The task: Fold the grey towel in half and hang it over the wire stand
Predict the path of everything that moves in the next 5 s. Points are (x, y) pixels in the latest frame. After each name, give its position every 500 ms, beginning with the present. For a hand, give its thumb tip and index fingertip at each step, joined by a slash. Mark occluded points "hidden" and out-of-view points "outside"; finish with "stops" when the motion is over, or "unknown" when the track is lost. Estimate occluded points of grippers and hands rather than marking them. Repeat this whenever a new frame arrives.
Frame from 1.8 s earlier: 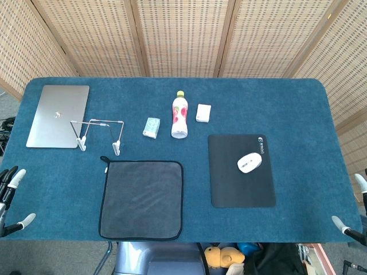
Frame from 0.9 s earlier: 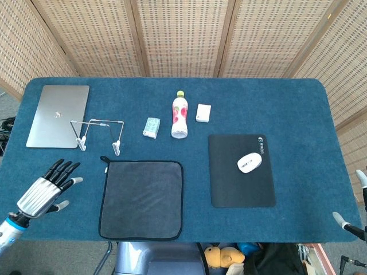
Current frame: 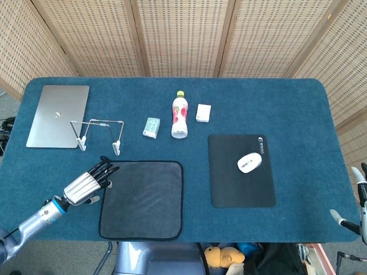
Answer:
grey and blue towel: (142, 200) (142, 200) (142, 200) (143, 200) (146, 200) (153, 200) (159, 200) stops
left robot hand: (99, 198)/(111, 186) (105, 196)/(114, 188) (108, 195)/(115, 189) (109, 194)/(115, 189) (118, 192)/(124, 189) (139, 191)/(145, 189) (162, 191)/(168, 189) (172, 189)/(178, 186) (173, 188)/(186, 180) (164, 195)/(181, 185) (152, 211)/(161, 208)

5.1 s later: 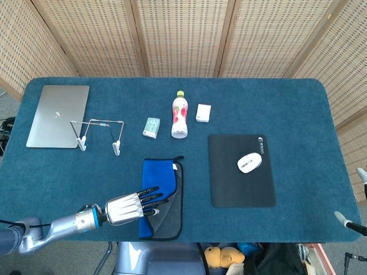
left robot hand: (150, 214)/(158, 211) (154, 215)/(161, 215) (159, 219)/(164, 219) (175, 230)/(180, 230) (182, 236)/(199, 237) (174, 213)/(198, 203) (156, 180)/(176, 158) (150, 171)/(164, 148) (149, 167)/(160, 146) (149, 167)/(157, 149) (148, 167)/(154, 152)
right robot hand: (335, 212)/(357, 168) (335, 213)/(358, 169) (335, 213)/(358, 169) (336, 213)/(359, 170) (337, 214)/(359, 170) (336, 214)/(358, 170) (334, 214)/(355, 170) (333, 214)/(353, 170) (332, 213)/(352, 170) stops

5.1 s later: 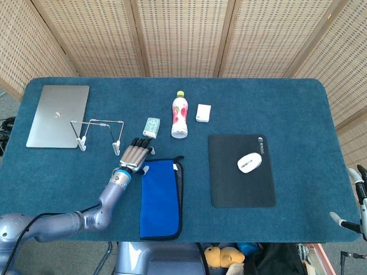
grey and blue towel: (162, 199) (162, 199) (162, 199) (162, 199) (162, 199) (162, 201) (162, 199) (162, 190) (154, 157) (133, 126) (104, 115)
left robot hand: (148, 167)/(154, 153) (147, 167)/(151, 156) (147, 168)/(151, 158) (147, 169)/(151, 159) (149, 170)/(152, 161) (150, 172)/(150, 167) (151, 171)/(152, 165) (152, 161)/(153, 156) (139, 139)/(141, 132) (112, 117)/(114, 108) (81, 106)/(82, 95)

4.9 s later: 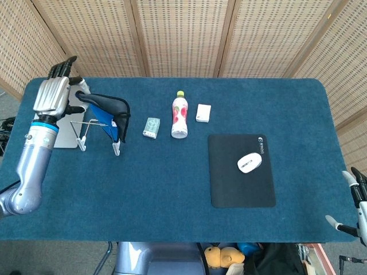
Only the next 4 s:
grey and blue towel: (109, 115) (83, 116) (73, 129) (74, 137) (81, 140) (84, 139) (82, 141) (93, 135) (93, 135)
left robot hand: (86, 105)/(88, 93) (59, 111)/(59, 100) (48, 128)/(49, 116) (44, 146)/(45, 134) (54, 151)/(55, 140) (59, 148)/(58, 132) (53, 156)/(47, 115) (39, 171)/(30, 127) (28, 198)/(14, 151)
right robot hand: (326, 216)/(343, 172) (325, 217)/(341, 173) (326, 219)/(342, 174) (328, 222)/(346, 176) (328, 223)/(345, 177) (327, 223)/(344, 177) (327, 224)/(345, 178) (329, 226)/(348, 180) (330, 228)/(350, 182)

